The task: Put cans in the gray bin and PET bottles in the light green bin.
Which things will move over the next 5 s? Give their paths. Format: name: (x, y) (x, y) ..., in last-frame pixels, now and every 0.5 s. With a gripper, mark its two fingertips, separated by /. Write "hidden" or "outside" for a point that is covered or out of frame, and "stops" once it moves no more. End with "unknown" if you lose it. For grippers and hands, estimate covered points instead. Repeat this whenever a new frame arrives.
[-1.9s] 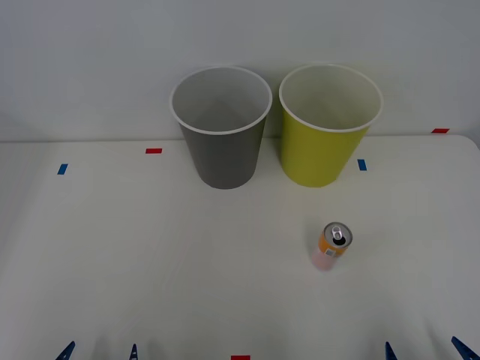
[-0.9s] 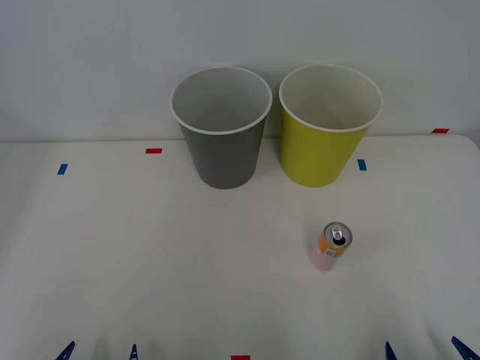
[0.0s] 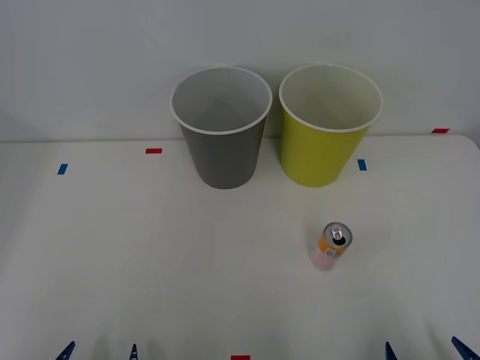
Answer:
robot's right gripper: (391, 345)/(452, 339) (391, 345)/(452, 339) (391, 345)/(452, 339) (391, 345)/(452, 339) (391, 345)/(452, 339) (391, 345)/(452, 339) (391, 345)/(452, 339) (394, 343)/(455, 338) (382, 338)/(442, 324) (351, 307)/(405, 289) (327, 278)/(376, 257)

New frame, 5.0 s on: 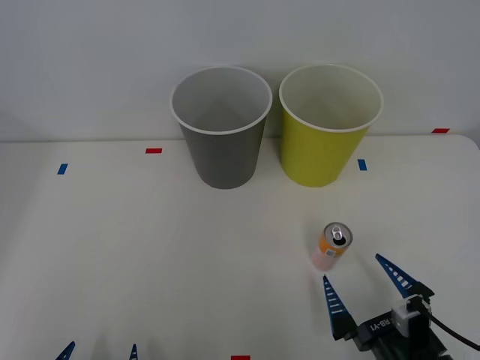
orange and pink can: (331, 246) (331, 246) (333, 246) (340, 244) (340, 230) (341, 216) (328, 187) (305, 144) (279, 95) (254, 64) (235, 45)
robot's right gripper: (327, 278)/(376, 257) (315, 250)/(362, 233) (309, 238)/(355, 222) (326, 230)/(338, 226) (327, 224)/(333, 222) (328, 202)/(335, 200) (315, 177)/(322, 174) (291, 136)/(298, 133) (264, 76)/(271, 74) (240, 47)/(246, 45) (219, 18)/(224, 16)

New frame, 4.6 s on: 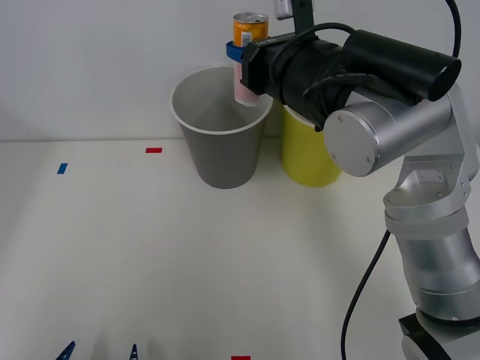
orange and pink can: (250, 59) (231, 41) (226, 37) (222, 36) hidden hidden (223, 149) stops
robot's right gripper: (235, 40)/(241, 39) (216, 18)/(221, 17) (214, 18)/(219, 17) (207, 16)/(214, 14) (183, 21)/(232, 8) (197, 10)/outside (245, 34)/(302, 11) (315, 71)/(380, 49) (381, 130)/(451, 113) (401, 158)/(472, 154) (394, 176)/(461, 176)

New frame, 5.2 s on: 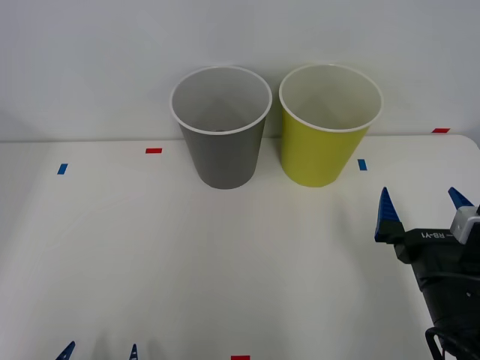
robot's right gripper: (387, 184)/(450, 184) (389, 239)/(448, 244) (381, 267)/(439, 266) (384, 315)/(446, 306) (385, 349)/(448, 339) (385, 353)/(449, 343) stops

